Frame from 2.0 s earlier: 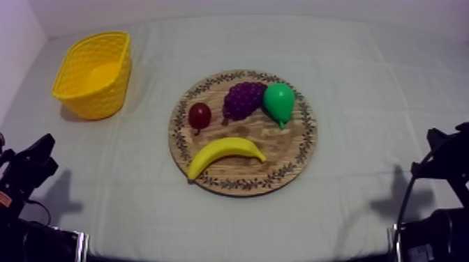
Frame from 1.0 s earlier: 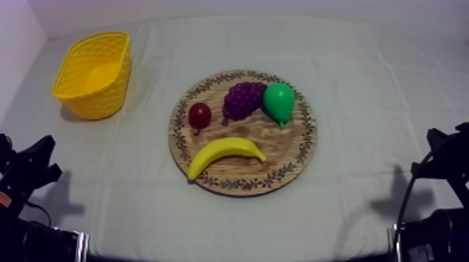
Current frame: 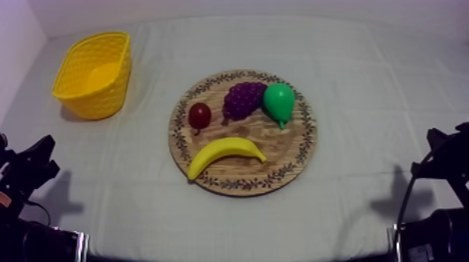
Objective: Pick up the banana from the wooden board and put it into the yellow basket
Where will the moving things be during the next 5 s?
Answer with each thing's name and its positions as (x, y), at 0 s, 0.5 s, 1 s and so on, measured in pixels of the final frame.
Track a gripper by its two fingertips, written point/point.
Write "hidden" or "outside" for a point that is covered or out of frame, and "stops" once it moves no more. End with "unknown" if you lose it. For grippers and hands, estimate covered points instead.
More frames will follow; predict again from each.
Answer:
robot's left gripper: (53, 140)/(53, 140) (55, 141)/(55, 141) (50, 129)/(50, 129) (47, 76)/(47, 76) (87, 16)/(88, 16) (144, 3)/(145, 3) (181, 82)/(181, 83) (185, 125)/(186, 127) (185, 134)/(187, 137) (176, 128)/(196, 162) (178, 130)/(204, 170)

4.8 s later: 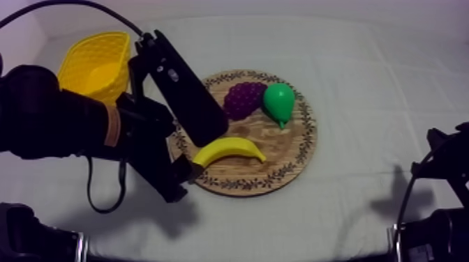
yellow banana: (225, 152) (225, 152) (225, 152) (225, 152) (225, 152) (223, 137) (213, 100) (155, 37) (107, 26) (96, 53) (97, 67)
robot's left gripper: (173, 128)/(199, 169) (187, 133)/(213, 170) (196, 136)/(222, 169) (201, 139)/(225, 170) (210, 139)/(229, 163) (214, 144)/(227, 157) (199, 106)/(214, 118) (143, 25)/(159, 33) (96, 31)/(110, 35) (86, 58)/(99, 59) (88, 76)/(101, 76)

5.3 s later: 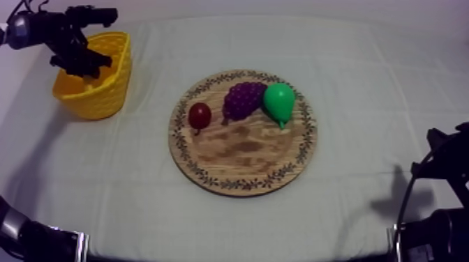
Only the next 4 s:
robot's left gripper: (90, 77)/(103, 78) (90, 75)/(107, 78) (93, 72)/(100, 73) (86, 87)/(86, 87) (66, 126)/(66, 126) (48, 145)/(48, 145) (44, 143)/(44, 143) (43, 139)/(43, 139) (43, 139)/(43, 139)

